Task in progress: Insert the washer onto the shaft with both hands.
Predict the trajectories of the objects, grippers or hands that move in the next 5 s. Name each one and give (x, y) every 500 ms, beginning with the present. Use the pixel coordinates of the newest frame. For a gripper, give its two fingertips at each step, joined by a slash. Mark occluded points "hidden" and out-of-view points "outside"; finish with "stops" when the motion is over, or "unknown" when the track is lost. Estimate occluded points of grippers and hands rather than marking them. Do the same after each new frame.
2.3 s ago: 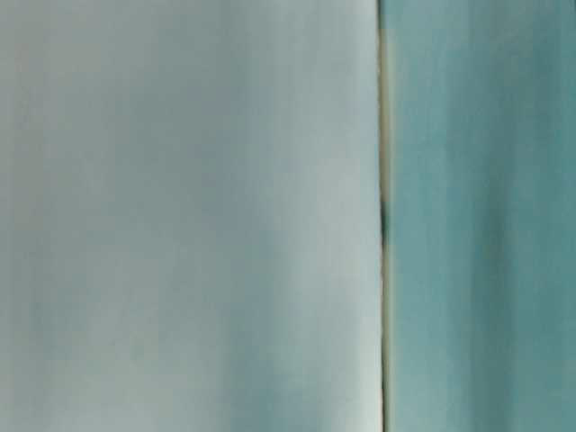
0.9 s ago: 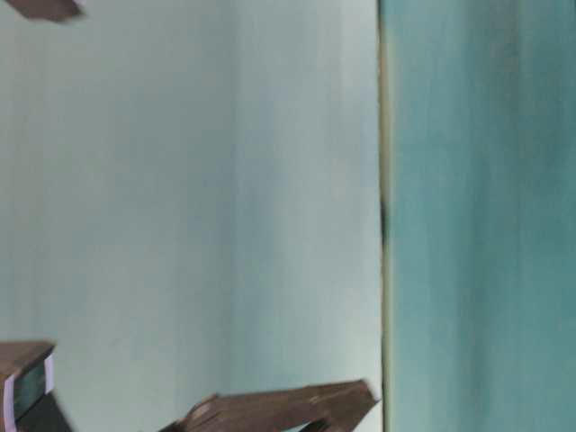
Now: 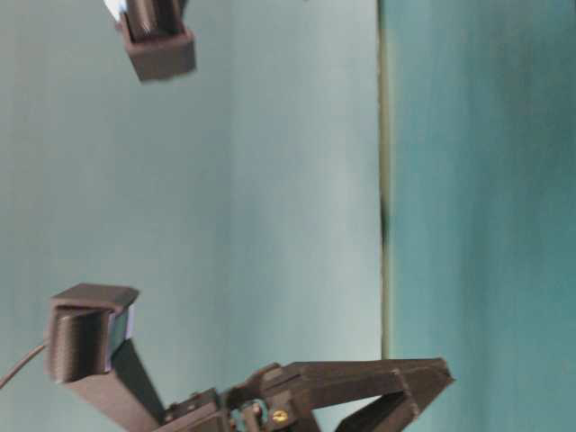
left gripper: (451, 376)/(444, 364) (517, 391)/(471, 364) (545, 391)/(489, 363) (556, 384)/(506, 357) (574, 366)/(546, 342) (574, 350)/(570, 329) (574, 345)/(574, 325) (574, 342)/(574, 323) (574, 341)/(574, 323) (574, 338)/(574, 322) (574, 326)/(574, 320)
right gripper: outside (521, 0)/(486, 0) (544, 0)/(500, 0) (559, 0)/(527, 0) (574, 0)/(566, 0) (574, 0)/(568, 0) (574, 0)/(568, 0) (574, 0)/(568, 0) outside outside outside

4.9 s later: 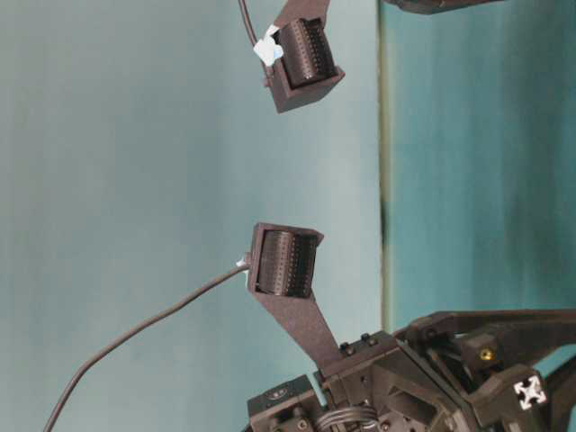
silver metal washer: hidden hidden hidden hidden hidden hidden (502, 325) (458, 296) (414, 268) (388, 237) (391, 203)
dark threaded shaft: hidden hidden hidden hidden hidden hidden (551, 24) (528, 43) (506, 63) (486, 77) (470, 84)
left gripper: (574, 327)/(574, 320) (574, 326)/(574, 320) (574, 326)/(574, 320) (574, 326)/(574, 320) (574, 327)/(574, 320) (565, 327)/(560, 320) (509, 309)/(488, 299) (460, 279)/(444, 273) (410, 249)/(399, 246) (381, 217)/(373, 215) (385, 182)/(377, 179)
right gripper: outside outside outside outside outside outside (568, 3)/(552, 3) (554, 19)/(538, 20) (540, 34)/(525, 37) (525, 47)/(510, 51) (508, 56)/(494, 61)

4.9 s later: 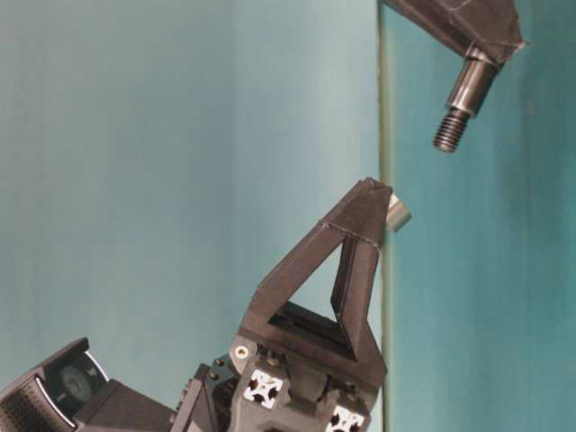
silver metal washer: (389, 208) (402, 184) (405, 167) (407, 150) (411, 137) (420, 136) (430, 135) (441, 114) (444, 114) (471, 104) (470, 104)
dark threaded shaft: (474, 83) (454, 90) (448, 92) (442, 94) (437, 96) (439, 101) (441, 105) (442, 113) (443, 115) (471, 105) (470, 105)
left gripper: (383, 186)/(374, 184) (396, 162)/(388, 159) (398, 143)/(390, 141) (399, 124)/(392, 122) (402, 108)/(397, 107) (409, 102)/(414, 105) (417, 96)/(430, 104) (422, 71)/(434, 80) (391, 70)/(402, 78) (354, 129)/(362, 135) (384, 297)/(389, 303)
right gripper: (512, 54)/(498, 58) (490, 65)/(476, 69) (484, 71)/(470, 75) (478, 78)/(465, 81) (472, 83)/(459, 86) (467, 84)/(454, 86) (462, 85)/(450, 86) (464, 92)/(450, 94) (468, 94)/(453, 94) (498, 83)/(481, 85) (497, 84)/(480, 85)

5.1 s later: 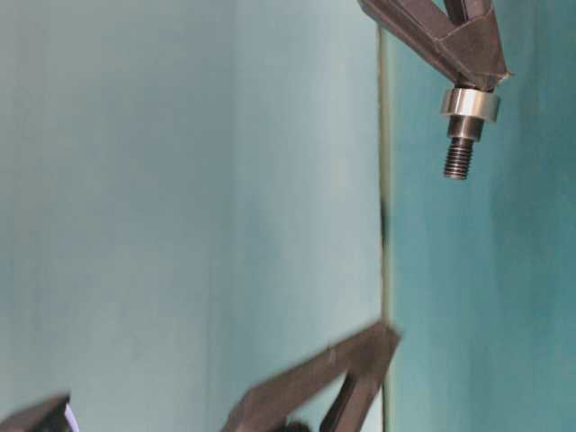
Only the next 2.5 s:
left gripper: (390, 327)/(394, 333) (384, 394)/(374, 384) (390, 401)/(380, 389) (404, 413)/(393, 400) stops

